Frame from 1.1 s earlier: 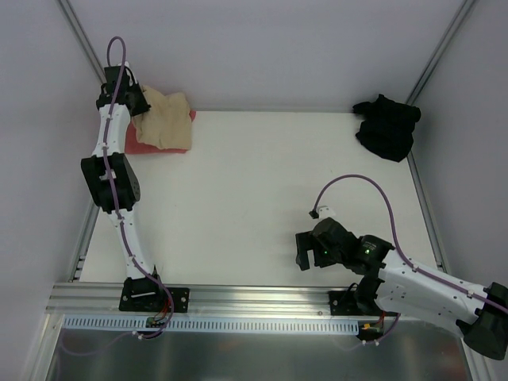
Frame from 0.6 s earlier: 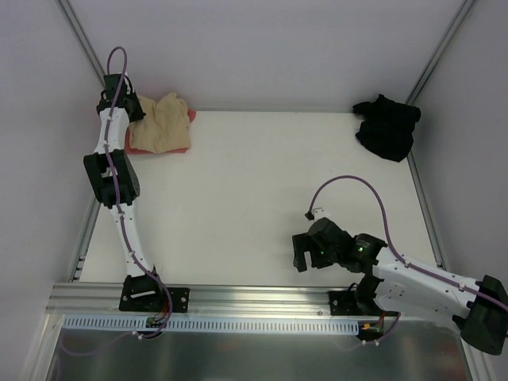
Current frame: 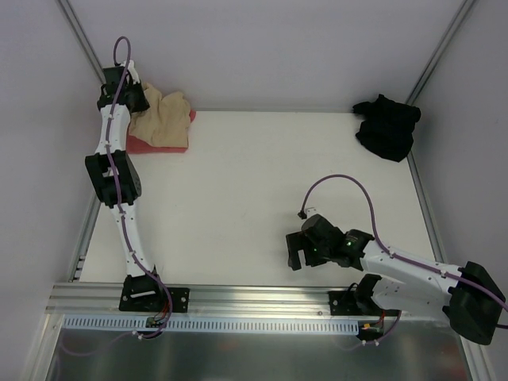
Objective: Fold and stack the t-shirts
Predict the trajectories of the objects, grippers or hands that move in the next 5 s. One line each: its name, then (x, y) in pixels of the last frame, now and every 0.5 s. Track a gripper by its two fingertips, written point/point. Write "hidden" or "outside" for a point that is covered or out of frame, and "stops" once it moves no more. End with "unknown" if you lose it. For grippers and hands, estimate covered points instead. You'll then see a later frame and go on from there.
robot's left gripper: (147, 105)/(148, 105) (127, 116)/(137, 115) (118, 132)/(142, 125) (129, 117)/(150, 105) (123, 129)/(144, 117) (115, 132)/(138, 123) (129, 132)/(130, 131) (129, 129)/(129, 129) (144, 117)/(145, 117) (144, 110)/(144, 109) (113, 129)/(136, 123)

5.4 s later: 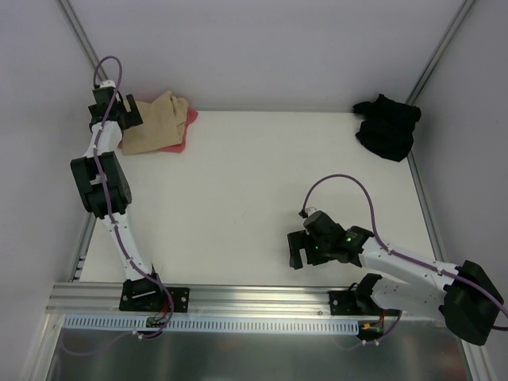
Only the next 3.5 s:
robot's left gripper: (112, 126)/(137, 119) (152, 96)/(182, 96) (154, 183)/(184, 186) (161, 183)/(189, 185) (165, 176)/(193, 180) stops
robot's right gripper: (291, 263)/(315, 257) (302, 257)/(326, 251) (315, 249)/(340, 244) (334, 213)/(366, 205) (342, 204)/(375, 199) stops

